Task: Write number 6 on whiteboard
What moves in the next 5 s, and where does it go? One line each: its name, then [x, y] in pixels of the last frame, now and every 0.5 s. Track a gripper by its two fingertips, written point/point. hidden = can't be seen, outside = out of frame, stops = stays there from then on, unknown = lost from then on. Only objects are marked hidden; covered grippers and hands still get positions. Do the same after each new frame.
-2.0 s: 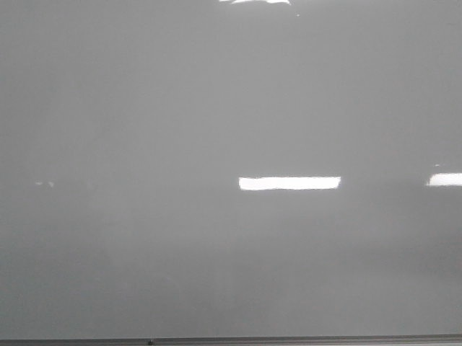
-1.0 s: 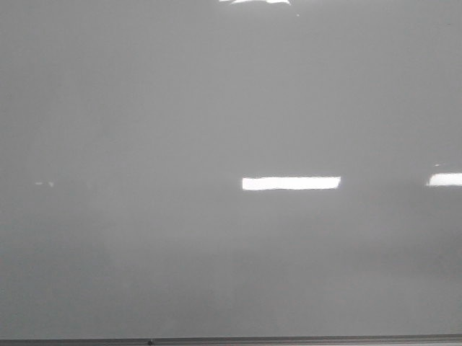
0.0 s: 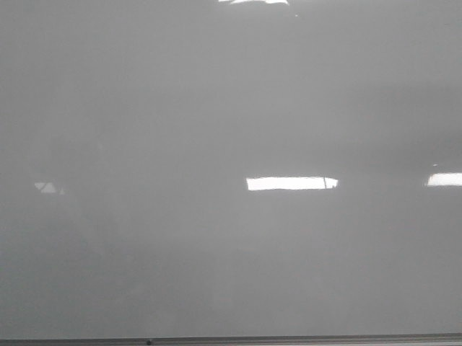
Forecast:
black and white marker with taped lump: hidden hidden hidden hidden hidden hidden [14, 104] [150, 130] [166, 122] [226, 112] [345, 100]
left gripper: outside outside outside outside outside outside [1, 149]/[9, 134] [107, 186]/[122, 171] [131, 175]/[145, 160] [152, 169]/[161, 142] [169, 169]/[166, 115]
right gripper: outside outside outside outside outside outside outside [395, 100]/[378, 45] [278, 115]/[253, 76] [263, 119]/[234, 87] [386, 106]/[360, 72]

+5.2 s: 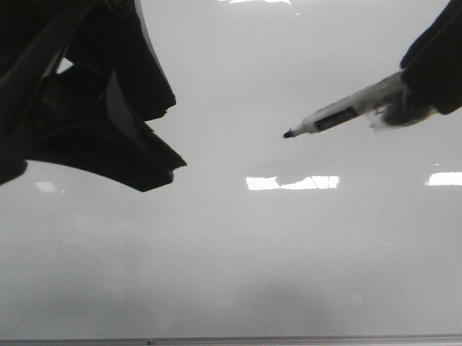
black and white marker with taped lump: [388, 95] [386, 26] [323, 56] [243, 113] [218, 146] [212, 133] [247, 103] [223, 83] [222, 86] [142, 72] [14, 41]
left gripper: [175, 169]/[167, 105] [174, 138]/[186, 108] outside outside outside outside [94, 121]/[92, 64] [220, 151]/[202, 87] [218, 148]/[208, 105] [134, 124]/[131, 91] [10, 82]/[10, 58]
right gripper: [430, 101]/[406, 66] [434, 35]/[412, 13] [359, 63]/[341, 46] [263, 119]/[249, 103] [232, 151]/[220, 135] [233, 136]/[217, 117] [295, 105]/[261, 69] [284, 86]/[240, 43] [288, 86]/[243, 41] [296, 85]/[253, 40] outside

